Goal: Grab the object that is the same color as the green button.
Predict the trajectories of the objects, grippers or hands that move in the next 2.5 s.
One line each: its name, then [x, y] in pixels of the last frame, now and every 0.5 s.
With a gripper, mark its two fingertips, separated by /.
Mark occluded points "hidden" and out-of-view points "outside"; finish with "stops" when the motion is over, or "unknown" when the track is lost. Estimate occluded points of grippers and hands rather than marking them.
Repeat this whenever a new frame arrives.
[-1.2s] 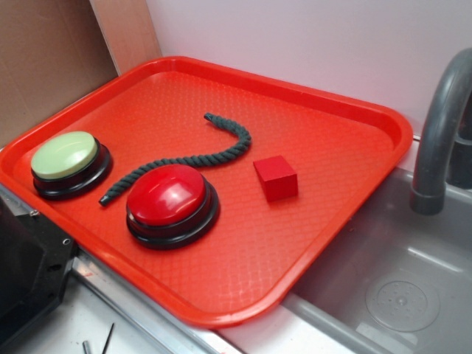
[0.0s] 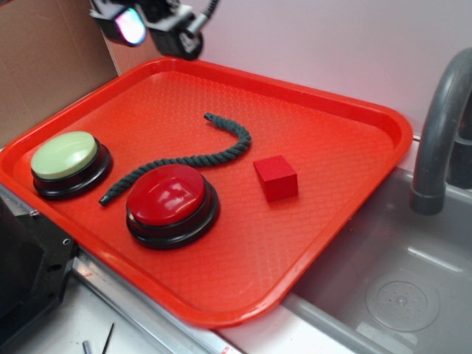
dark green rope: [192, 160] [192, 160] [192, 160] [192, 160] [192, 161] [189, 117]
red block: [276, 178] [276, 178] [275, 184] [274, 191] stops
robot's right gripper: [145, 46]/[190, 55] [213, 105]/[259, 122] [229, 137]/[275, 156] [240, 145]/[267, 155] [243, 148]/[257, 153] [225, 62]/[239, 65]

